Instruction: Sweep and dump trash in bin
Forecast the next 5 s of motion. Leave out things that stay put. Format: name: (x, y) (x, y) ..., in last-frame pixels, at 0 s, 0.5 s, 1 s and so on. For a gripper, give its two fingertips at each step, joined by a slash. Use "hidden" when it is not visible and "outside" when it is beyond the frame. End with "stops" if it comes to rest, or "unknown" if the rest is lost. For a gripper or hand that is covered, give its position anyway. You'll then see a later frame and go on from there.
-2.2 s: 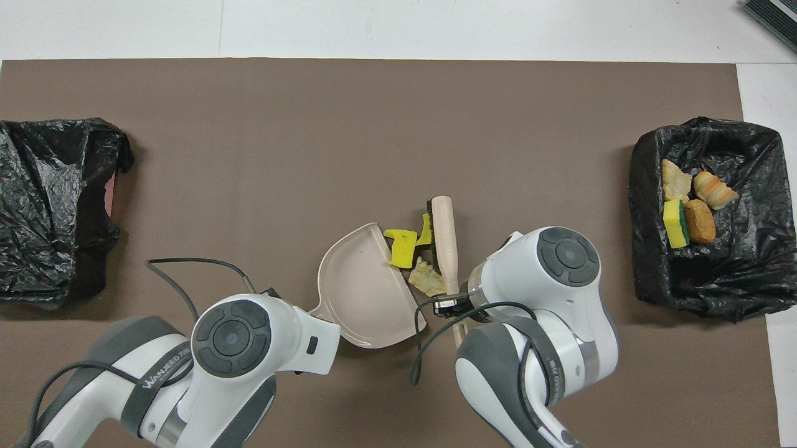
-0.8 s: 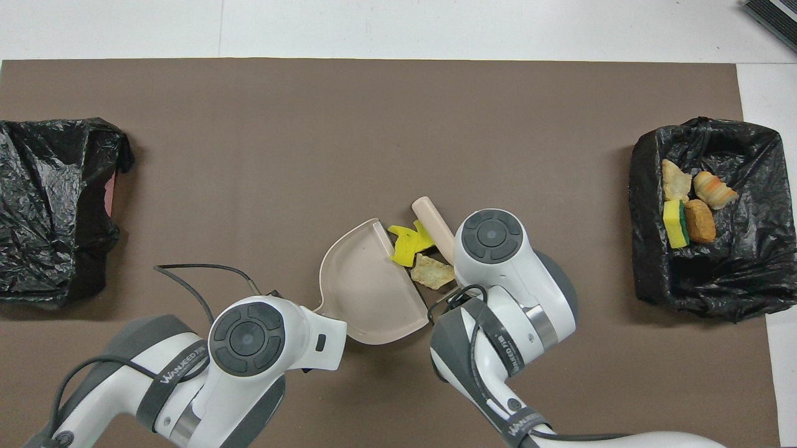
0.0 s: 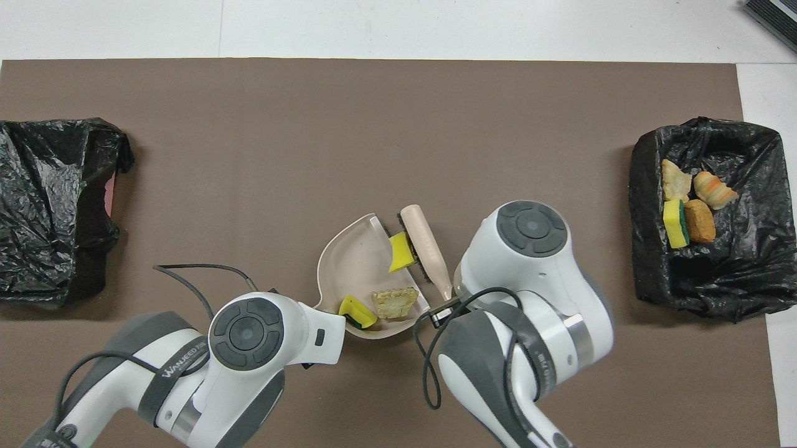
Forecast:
beige dustpan: (361, 281) (349, 266) stops
beige hand brush: (438, 274) (453, 270) (428, 274) (433, 297) (437, 297) (454, 286) (464, 279) (473, 275) (490, 270) (456, 277) (440, 281)
yellow-green sponge piece: (357, 311) (344, 298) stops
yellow-green sponge piece: (401, 251) (414, 248) (393, 245) (385, 256) (385, 258) (395, 259) (404, 258) (417, 260) (434, 260) (413, 265) (401, 265)
flat piece of bread: (395, 302) (380, 286) stops
robot's left gripper: (301, 332)/(292, 318) (281, 319)/(270, 305) (290, 321)/(279, 308) stops
robot's right gripper: (467, 314)/(455, 319) (472, 314)/(460, 320) (444, 318)/(431, 322) (455, 333)/(444, 338) (471, 320)/(460, 327) (493, 312)/(484, 321) (494, 306)/(483, 315) (521, 299)/(512, 309) (535, 289)/(526, 299) (488, 309)/(478, 318) (419, 312)/(406, 315)

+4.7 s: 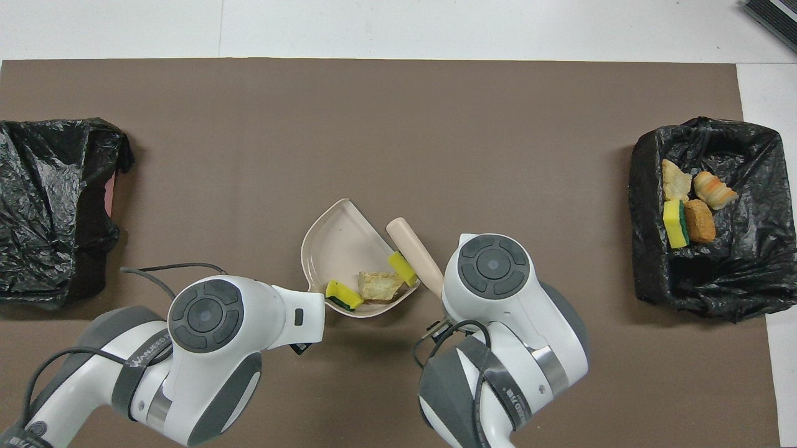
beige dustpan: (350, 265) (347, 260) (338, 248) (322, 233) (265, 195) (197, 166) (69, 158) (7, 170) (8, 209) (5, 249) hidden
beige hand brush: (440, 281) (441, 279) (444, 274) (445, 272) (435, 278) (402, 303) (376, 336) stops
yellow-green sponge piece: (344, 295) (341, 290) (335, 279) (322, 264) (272, 226) (209, 197) (88, 182) hidden hidden hidden hidden
yellow-green sponge piece: (402, 268) (397, 259) (384, 237) (364, 214) (310, 168) (242, 130) (112, 109) (8, 121) (14, 164) (19, 205) (19, 199)
flat piece of bread: (380, 286) (377, 280) (371, 265) (356, 246) (305, 202) (242, 166) (116, 147) (11, 160) (15, 198) (20, 232) (20, 227)
robot's left gripper: (295, 322)/(284, 309) (295, 322)/(284, 309) (296, 314)/(284, 302) (275, 294)/(261, 284) (227, 265)/(210, 258) (157, 236)/(138, 232) (8, 237)/outside outside outside outside outside
robot's right gripper: (466, 315)/(455, 323) (414, 309)/(400, 311) (441, 320)/(428, 322) (469, 311)/(456, 314) (457, 313)/(444, 316) (409, 349)/(396, 351) (386, 376)/(373, 376) (408, 358)/(363, 356) (467, 301)/(412, 308) (590, 230)/(531, 245) (721, 208)/(661, 219)

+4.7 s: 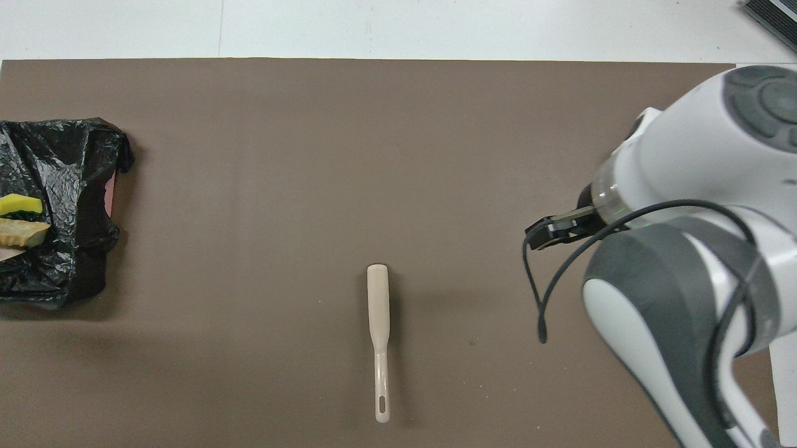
beige dustpan: (5, 250) hidden hidden hidden hidden (22, 164) (203, 165) (343, 161) (362, 157) (378, 154) (381, 154)
robot's left gripper: outside outside outside outside outside outside (222, 218)/(202, 212) (338, 206)/(320, 204) (376, 193)/(359, 193) (386, 200)/(370, 201) (386, 212)/(370, 214)
robot's right gripper: (651, 215)/(591, 227) (752, 212)/(691, 222) stops

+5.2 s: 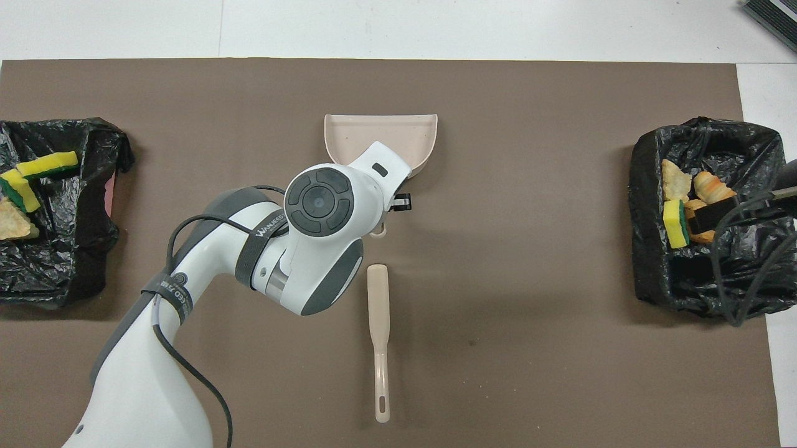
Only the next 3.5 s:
robot's left gripper: (393, 217)/(374, 220) (384, 216)/(337, 224) (296, 207)/(242, 215) (189, 215)/(131, 216) (124, 216)/(65, 213) (61, 193)/outside (35, 193)/outside (46, 221)/outside

